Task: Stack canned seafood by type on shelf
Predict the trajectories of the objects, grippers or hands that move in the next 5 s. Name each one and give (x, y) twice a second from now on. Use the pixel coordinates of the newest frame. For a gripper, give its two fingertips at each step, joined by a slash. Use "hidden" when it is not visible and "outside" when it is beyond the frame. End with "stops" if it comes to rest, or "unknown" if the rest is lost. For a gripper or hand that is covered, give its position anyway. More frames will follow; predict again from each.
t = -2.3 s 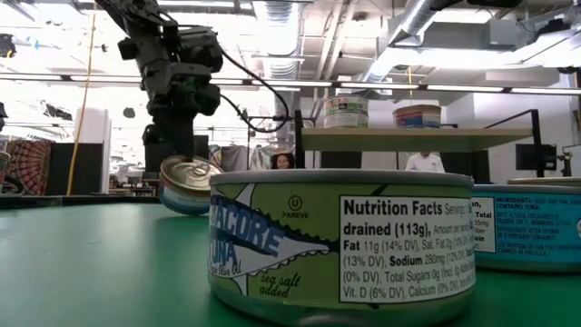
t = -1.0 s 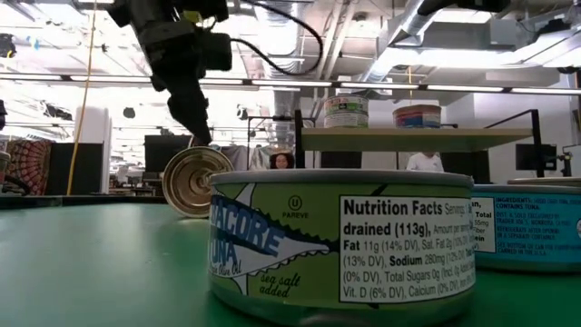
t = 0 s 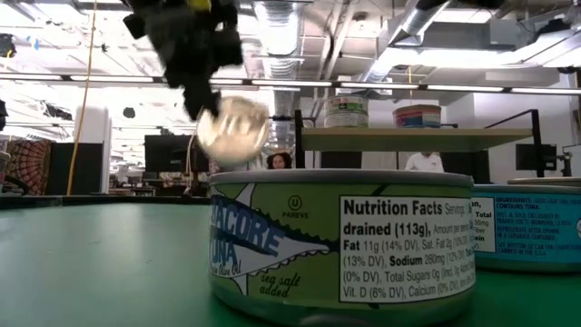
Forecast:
blue and orange seafood can with gold lid: (232, 131) (337, 11) (364, 27) (366, 20) (369, 8) (369, 3) (371, 5) (373, 9) (409, 58) (415, 85) (413, 88)
robot's left gripper: (222, 129)/(217, 112) (321, 15)/outside (353, 32)/(354, 6) (354, 20)/outside (359, 14)/outside (359, 8)/outside (359, 4)/outside (359, 19)/outside (339, 56)/(348, 29) (354, 41)/(361, 16) (375, 22)/(380, 2)
robot's right gripper: outside/(424, 5) outside outside/(418, 13) outside/(415, 23) outside/(386, 21) outside/(383, 28) outside/(376, 17) outside/(379, 21) (409, 46)/(419, 66) (410, 76)/(423, 93) (411, 81)/(424, 97)

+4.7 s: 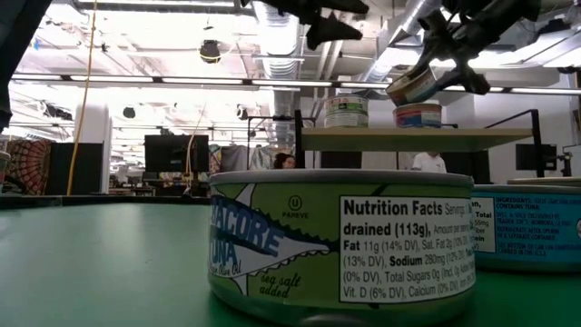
blue and orange seafood can with gold lid: (412, 87) (414, 88) (415, 91) (415, 89) (410, 91) (415, 89) (415, 89) (415, 90) (415, 90) (414, 90) (401, 95)
blue can with pink stripes: (418, 116) (418, 116) (418, 116) (416, 114) (413, 114) (415, 114) (415, 114) (416, 114) (416, 114) (415, 114) (402, 116)
robot's left gripper: (362, 35)/(367, 11) (375, 33)/(383, 14) (325, 54)/(334, 41) (305, 35)/(312, 19) (306, 34)/(313, 18) (332, 47)/(342, 32) (378, 79)/(396, 71) (383, 83)/(402, 85) (366, 69)/(384, 58) (355, 61)/(366, 48) (270, 60)/(273, 45)
robot's right gripper: (409, 78)/(422, 95) (413, 84)/(426, 100) (413, 86)/(429, 106) (414, 83)/(432, 104) (409, 93)/(426, 112) (411, 83)/(427, 104) (422, 79)/(439, 100) (428, 77)/(445, 98) (452, 73)/(464, 86) (435, 102)/(451, 109) (406, 111)/(425, 117)

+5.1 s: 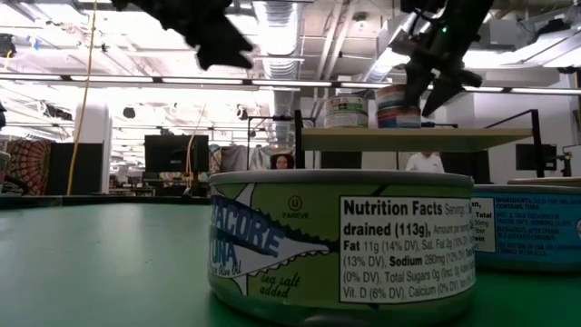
blue and pink salmon can: hidden hidden hidden hidden (39, 208) (115, 199) (174, 183) (187, 181) (166, 181) (148, 177) (180, 142)
robot's left gripper: (253, 67)/(253, 52) (168, 64)/(148, 25) (79, 127)/(33, 67) (11, 199)/outside (72, 196)/(72, 196) (125, 198)/(125, 198) (153, 177)/(153, 177) (181, 93)/(183, 75) (178, 138)/(188, 122) (154, 169)/(155, 165) (183, 126)/(181, 116)
robot's right gripper: (404, 107)/(423, 114) (387, 58)/(402, 78) (435, 7)/(439, 42) outside/(467, 15) outside outside outside outside/(419, 14) outside/(414, 22) outside/(416, 23) outside/(417, 23)

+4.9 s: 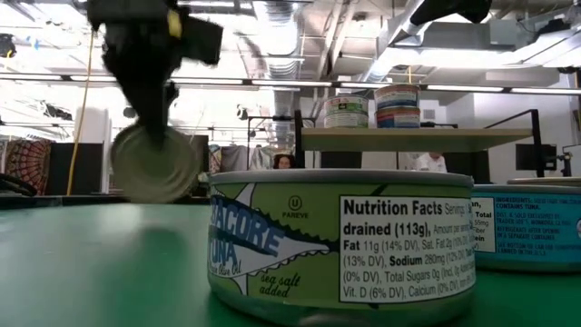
blue and pink salmon can: (155, 163) (279, 57) (360, 47) (386, 59) (394, 65) (391, 68) (392, 71) (395, 74) stops
robot's left gripper: (164, 149)/(160, 142) (276, 52)/(279, 40) (354, 35)/(356, 35) (389, 39)/(390, 46) (389, 58)/(388, 69) (389, 60)/(389, 72) (395, 65)/(395, 76) (400, 48)/(403, 59) (386, 27)/(386, 8) (413, 51)/(415, 18) (365, 27)/outside
robot's right gripper: outside/(415, 23) outside/(431, 25) (423, 17)/(442, 43) (445, 17)/(471, 45) (443, 12)/(469, 40) (439, 6)/(463, 36) (436, 3)/(459, 33) outside/(455, 30) (477, 24)/(499, 52) (545, 89)/(560, 126) outside

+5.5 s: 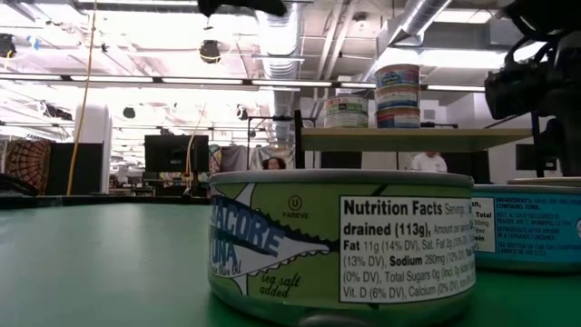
blue and orange salmon can: (557, 207) (557, 205) (538, 188) (524, 189) (524, 189) (524, 189) (522, 189) (516, 125) (416, 29) (393, 32) (392, 42)
robot's left gripper: (287, 12)/outside (270, 11)/outside (270, 10)/outside (267, 16)/outside (272, 31)/outside (272, 31)/outside (272, 31)/outside (272, 31)/outside outside outside outside
robot's right gripper: outside (579, 210)/(576, 219) (543, 207)/(546, 210) (529, 97)/(515, 121) (536, 136)/(515, 154) (532, 134)/(507, 149) (533, 187)/(509, 185) (553, 142)/(527, 144) (413, 29)/(412, 17) (397, 45)/(397, 34) (397, 53)/(396, 41)

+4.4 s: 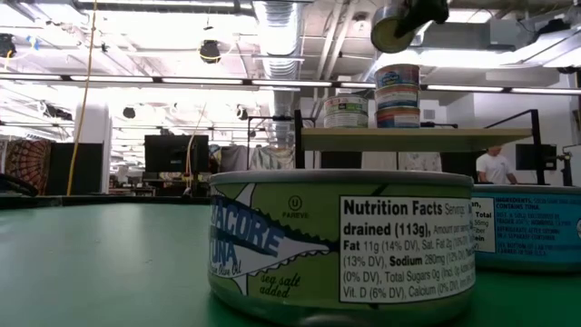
blue and orange salmon can: (393, 30) (392, 40) (392, 50) (394, 55) stops
robot's left gripper: outside outside outside outside outside (264, 22)/outside (265, 182)/(289, 158) (263, 194)/(273, 187) (268, 191)/(282, 180) (264, 206)/(280, 197) (267, 209)/(267, 209)
robot's right gripper: (398, 37)/(399, 24) (397, 52)/(396, 40) (394, 57)/(392, 47) (398, 54)/(396, 45) (398, 44)/(398, 39) outside outside/(433, 25) outside outside outside outside

